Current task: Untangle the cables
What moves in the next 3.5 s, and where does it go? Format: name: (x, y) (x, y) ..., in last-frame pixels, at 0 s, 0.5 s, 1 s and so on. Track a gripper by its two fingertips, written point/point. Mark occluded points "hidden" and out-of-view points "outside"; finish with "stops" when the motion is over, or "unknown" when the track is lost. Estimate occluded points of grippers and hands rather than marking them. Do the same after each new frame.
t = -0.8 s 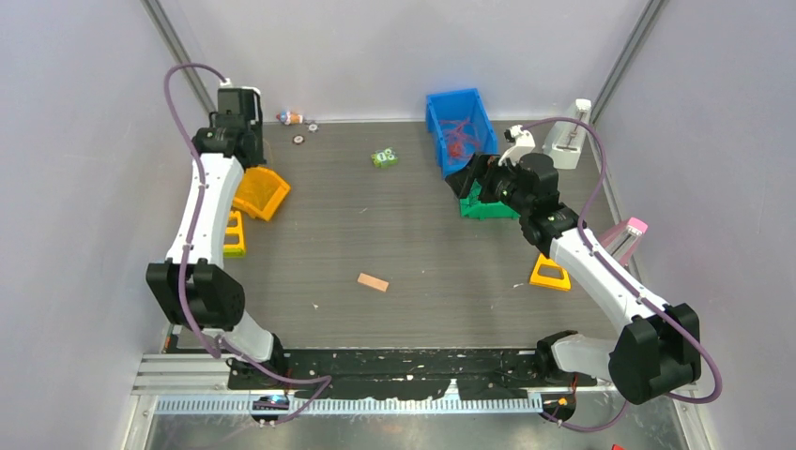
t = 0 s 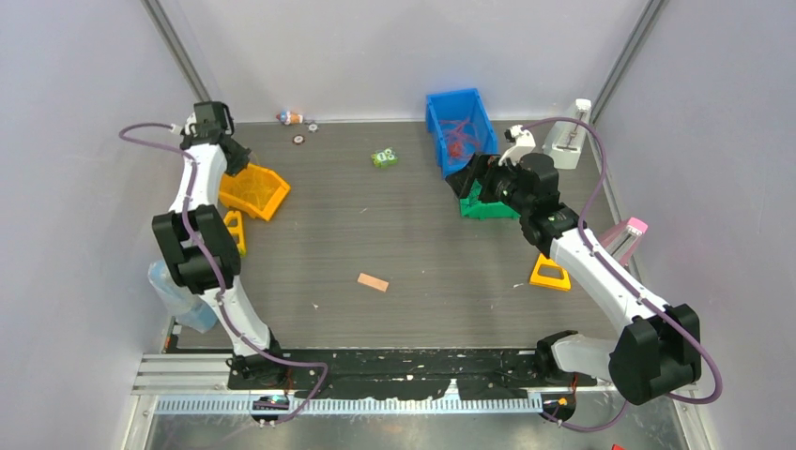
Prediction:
robot's left gripper: (244, 166)/(244, 166) (236, 185)/(236, 185) (229, 193)/(233, 180) (219, 190)/(233, 158) (255, 196)/(287, 176) (273, 243)/(307, 233) (277, 263)/(308, 252) (274, 264)/(304, 251)
robot's right gripper: (448, 178)/(477, 178) (448, 177)/(477, 177) (448, 178)/(477, 177) (448, 178)/(477, 177) (454, 191)/(483, 190) (481, 232)/(514, 232) (488, 248)/(520, 248) (488, 245)/(520, 246)

